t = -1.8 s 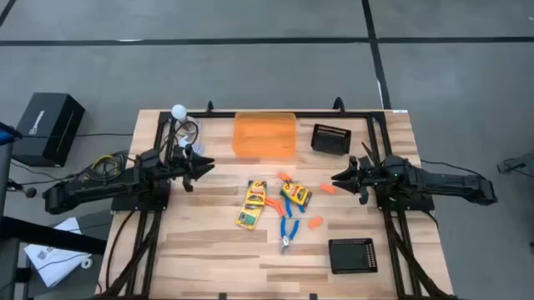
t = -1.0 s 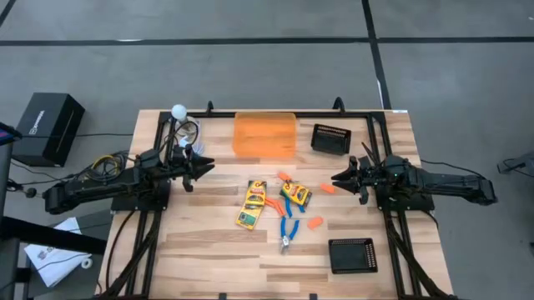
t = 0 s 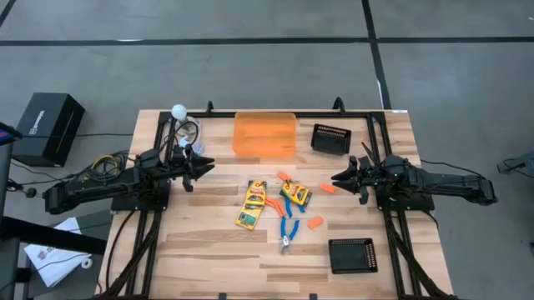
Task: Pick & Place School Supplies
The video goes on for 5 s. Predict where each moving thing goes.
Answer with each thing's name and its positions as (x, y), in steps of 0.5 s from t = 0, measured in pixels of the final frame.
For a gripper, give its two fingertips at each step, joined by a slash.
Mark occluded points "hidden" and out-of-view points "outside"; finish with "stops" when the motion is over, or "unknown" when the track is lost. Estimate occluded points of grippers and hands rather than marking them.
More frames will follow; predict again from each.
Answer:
robot's left gripper: (215, 161)/(216, 166) (215, 161)/(216, 166) (215, 158)/(215, 164) (210, 153)/(211, 159) (206, 149)/(206, 155) (205, 142)/(203, 145) (237, 147)/(236, 151) (256, 161)/(256, 167) (256, 186)/(255, 193) (255, 202)/(254, 209) (254, 203)/(254, 210)
robot's right gripper: (332, 183)/(331, 178) (332, 183)/(331, 178) (337, 175)/(335, 170) (351, 166)/(348, 161) (358, 147)/(356, 142) (371, 132)/(367, 130) (354, 116)/(353, 113) (351, 108)/(352, 105) (339, 118)/(340, 115) (334, 124)/(335, 121) (334, 126)/(334, 122)

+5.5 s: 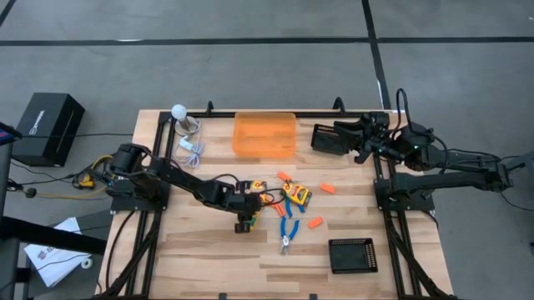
yellow crayon box: (255, 195) (255, 195) (255, 189) (264, 169) (273, 149) (270, 141) (259, 140) stops
robot's left gripper: (255, 207)/(256, 213) (256, 206)/(256, 211) (256, 202)/(256, 202) (270, 186)/(270, 186) (272, 147)/(272, 147) (261, 122)/(261, 122) (261, 137)/(263, 139) (261, 127)/(265, 134) (256, 183)/(255, 192) (252, 210)/(250, 221) (250, 214)/(249, 224)
robot's right gripper: (334, 127)/(334, 123) (334, 127)/(334, 123) (335, 125)/(335, 121) (338, 121)/(338, 117) (340, 117)/(340, 113) (340, 117)/(340, 113) (340, 117)/(340, 113) (340, 117)/(340, 113) (340, 117)/(340, 113) (338, 121)/(338, 117) (338, 123)/(338, 119)

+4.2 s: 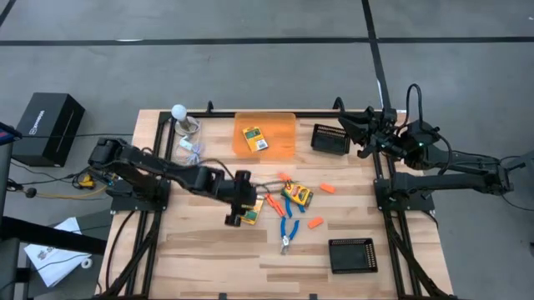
yellow crayon box: (250, 208) (250, 208) (250, 208) (252, 207) (257, 202) (263, 189) (270, 170) (277, 150) (280, 142) stops
robot's left gripper: (254, 198)/(253, 208) (251, 212)/(249, 222) (250, 216)/(248, 227) (248, 215)/(248, 224) (251, 214)/(252, 214) (272, 165)/(272, 165) (262, 123)/(262, 123) (266, 133)/(266, 133) (263, 116)/(266, 119) (267, 129)/(269, 135) (269, 166)/(270, 173)
robot's right gripper: (339, 119)/(339, 115) (338, 123)/(338, 119) (338, 123)/(338, 119) (338, 123)/(338, 119) (339, 122)/(338, 118) (342, 120)/(341, 116) (344, 114)/(343, 109) (345, 109)/(345, 105) (345, 109)/(345, 105) (344, 109)/(344, 106) (318, 159)/(319, 157)

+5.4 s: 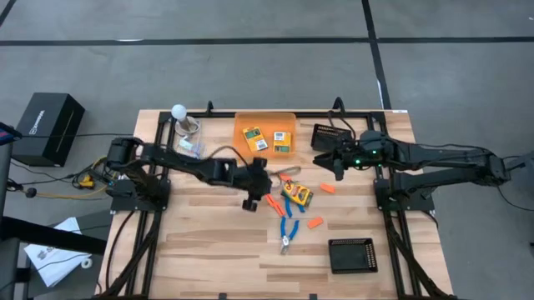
yellow crayon box: (297, 193) (297, 193) (297, 193) (297, 193) (307, 186) (304, 174) (281, 156) (258, 138) (262, 142) stops
robot's left gripper: (272, 182)/(270, 191) (279, 187)/(276, 196) (285, 187)/(283, 196) (286, 189)/(282, 198) (288, 178)/(288, 181) (303, 165)/(303, 166) (272, 127)/(272, 128) (258, 127)/(259, 131) (261, 119)/(266, 128) (272, 164)/(274, 170) (263, 199)/(267, 204)
robot's right gripper: (313, 161)/(315, 158) (313, 159)/(314, 156) (313, 159)/(314, 156) (313, 159)/(315, 156) (313, 159)/(315, 156) (313, 155)/(314, 152) (315, 138)/(315, 135) (316, 134)/(316, 131) (317, 132)/(317, 129) (311, 152)/(311, 149) (315, 196)/(316, 193)

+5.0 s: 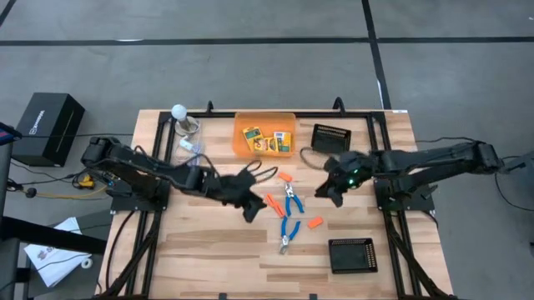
blue-handled pliers: (292, 200) (292, 200) (292, 200) (290, 203) (290, 203) (290, 198) (294, 176) (298, 155) (313, 143) (334, 138) (336, 136)
robot's left gripper: (263, 199)/(267, 204) (259, 211)/(262, 216) (254, 223)/(257, 229) (252, 226)/(254, 232) (252, 224)/(254, 231) (250, 224)/(252, 231) (248, 222)/(251, 229) (250, 217)/(253, 224) (252, 212)/(255, 218) stops
robot's right gripper: (315, 196)/(316, 193) (303, 208)/(307, 204) (292, 209)/(297, 206) (294, 201)/(300, 197) (300, 206)/(306, 202) (301, 206)/(306, 203) (300, 201)/(301, 200) (296, 172)/(296, 171) (335, 140)/(335, 140) (350, 139)/(351, 139) (352, 139)/(352, 139)

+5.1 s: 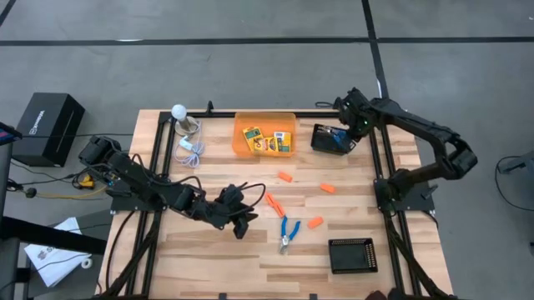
robot's left gripper: (254, 209)/(258, 214) (256, 206)/(259, 212) (256, 205)/(260, 210) (256, 203)/(260, 208) (256, 203)/(260, 208) (256, 204)/(260, 208) (256, 204)/(260, 208) (257, 200)/(261, 205) (255, 193)/(259, 199) (233, 178)/(237, 183) (226, 177)/(229, 181)
robot's right gripper: (350, 136)/(350, 136) (345, 126)/(345, 126) (345, 129)/(345, 128) (347, 134)/(347, 133) (344, 134)/(344, 134) (341, 138)/(344, 133) (341, 139)/(343, 134) (328, 165)/(329, 161) (313, 204)/(312, 197) (305, 220)/(302, 212) (296, 232)/(293, 225)

